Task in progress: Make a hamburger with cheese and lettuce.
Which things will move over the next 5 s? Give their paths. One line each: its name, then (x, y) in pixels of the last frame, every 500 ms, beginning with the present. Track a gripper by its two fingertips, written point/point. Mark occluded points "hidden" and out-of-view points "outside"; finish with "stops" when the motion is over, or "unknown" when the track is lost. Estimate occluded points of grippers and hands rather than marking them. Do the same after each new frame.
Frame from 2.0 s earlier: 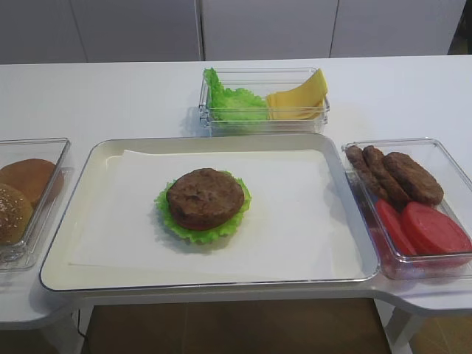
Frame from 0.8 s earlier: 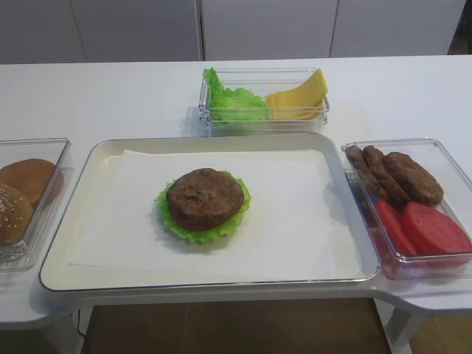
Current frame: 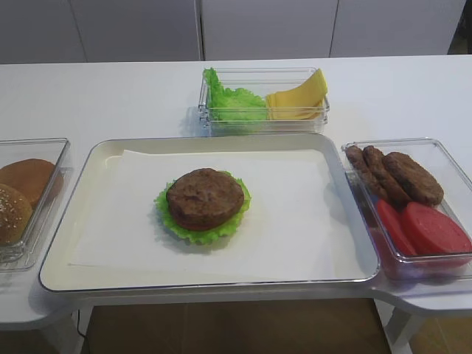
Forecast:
yellow cheese slice: (302, 96) (302, 96) (302, 96) (302, 96) (302, 96) (302, 96) (302, 96) (304, 95) (309, 90) (316, 72) (322, 38)
black robot gripper: outside outside outside (308, 62)/(333, 70) (309, 69)/(330, 76) (311, 75)/(326, 79) (313, 77)/(322, 79) (315, 74)/(318, 75) (315, 63)/(318, 64) (316, 53)/(319, 54) outside

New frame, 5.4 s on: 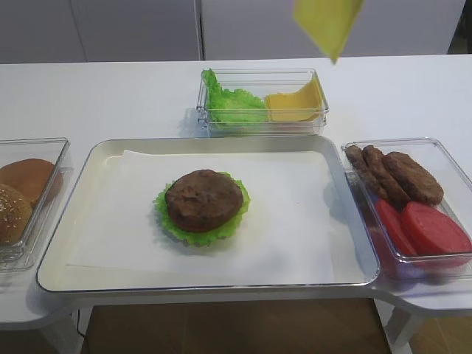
yellow cheese slice: (327, 9) (251, 110) (186, 178) (182, 193) (183, 194) (189, 192) (200, 191) (201, 195) (201, 195) stops
black robot gripper: outside (233, 56)/(238, 58) (165, 128)/(170, 130) (163, 151)/(168, 152) (168, 153)/(173, 154) (182, 152)/(187, 152) (200, 155)/(206, 154) (201, 165)/(207, 164) (203, 164)/(209, 163) (199, 170)/(258, 144) (208, 165)/(279, 133)

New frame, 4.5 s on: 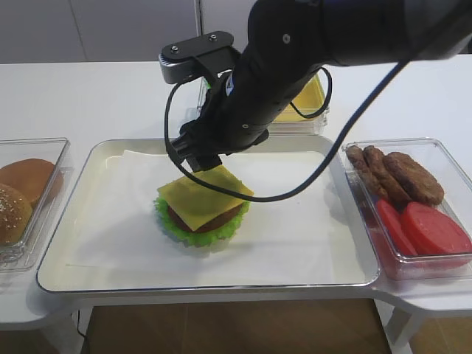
black robot gripper: (199, 170)/(260, 143) (213, 164)/(283, 133) (327, 123)/(382, 111) (426, 142)/(451, 138) outside outside outside outside outside outside outside

